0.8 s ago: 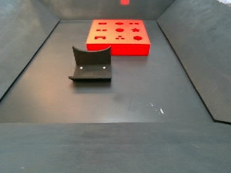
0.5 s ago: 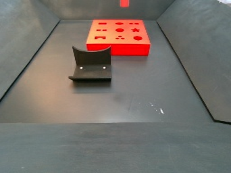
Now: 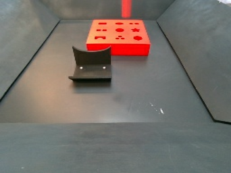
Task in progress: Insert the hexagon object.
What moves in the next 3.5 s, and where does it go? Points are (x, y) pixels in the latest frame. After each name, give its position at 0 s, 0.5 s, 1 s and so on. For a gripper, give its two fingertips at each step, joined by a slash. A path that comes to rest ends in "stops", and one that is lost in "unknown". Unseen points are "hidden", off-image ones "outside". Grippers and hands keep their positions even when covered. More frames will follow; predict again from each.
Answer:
red hexagonal peg: (126, 8) (135, 15) (137, 17) (139, 18) (141, 19) (142, 20) (143, 20) (144, 20)
robot gripper: outside outside outside outside (138, 3)/(149, 2) (139, 5)/(150, 4) (140, 6)/(151, 5) (140, 8)/(152, 7)

